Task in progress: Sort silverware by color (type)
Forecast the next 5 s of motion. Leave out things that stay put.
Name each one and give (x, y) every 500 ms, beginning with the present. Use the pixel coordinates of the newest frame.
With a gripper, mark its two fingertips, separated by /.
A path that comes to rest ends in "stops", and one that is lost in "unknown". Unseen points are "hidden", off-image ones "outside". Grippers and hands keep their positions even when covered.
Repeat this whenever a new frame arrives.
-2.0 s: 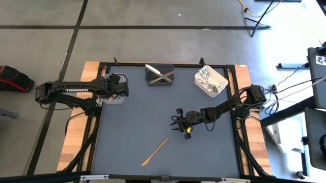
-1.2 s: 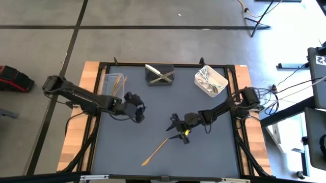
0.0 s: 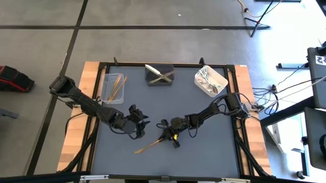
gold fork: (150, 146) (155, 142) (160, 128) (159, 112) (155, 112) (154, 117) (152, 117) (152, 115) (143, 106) (124, 89) (120, 86)
robot's left gripper: (149, 118)/(150, 122) (146, 125)/(146, 129) (144, 129)/(145, 133) (142, 112)/(143, 116) (150, 108)/(152, 112) (156, 110)/(156, 115) (156, 114)/(156, 119) (157, 114)/(157, 115) (150, 106)/(151, 107) (128, 82)/(129, 83) (129, 84)/(130, 85)
robot's right gripper: (161, 141)/(161, 141) (166, 139)/(166, 139) (169, 123)/(169, 123) (171, 109)/(171, 109) (166, 107)/(166, 107) (164, 113)/(164, 113) (163, 111)/(163, 110) (163, 111)/(163, 111) (167, 110)/(165, 104) (171, 97)/(172, 91) (171, 97)/(172, 92)

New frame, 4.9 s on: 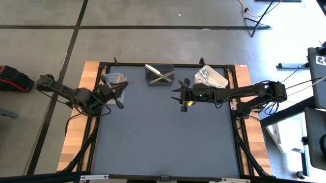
gold fork: (121, 86) (113, 84) (114, 88) (115, 92) (115, 92) (116, 92) stops
robot's left gripper: (127, 81)/(128, 82) (119, 81)/(119, 82) (113, 84)/(113, 85) (114, 89)/(115, 89) (110, 92)/(112, 93) (125, 84)/(127, 86) (143, 100)/(143, 104) (136, 106)/(136, 106) (134, 105)/(134, 105) stops
robot's right gripper: (171, 97)/(172, 92) (171, 97)/(172, 92) (170, 98)/(170, 93) (170, 98)/(170, 93) (170, 98)/(170, 93) (170, 98)/(170, 93) (172, 100)/(172, 99) (186, 101)/(186, 100) (198, 97)/(198, 96) (202, 97)/(202, 96) (203, 96)/(203, 95)

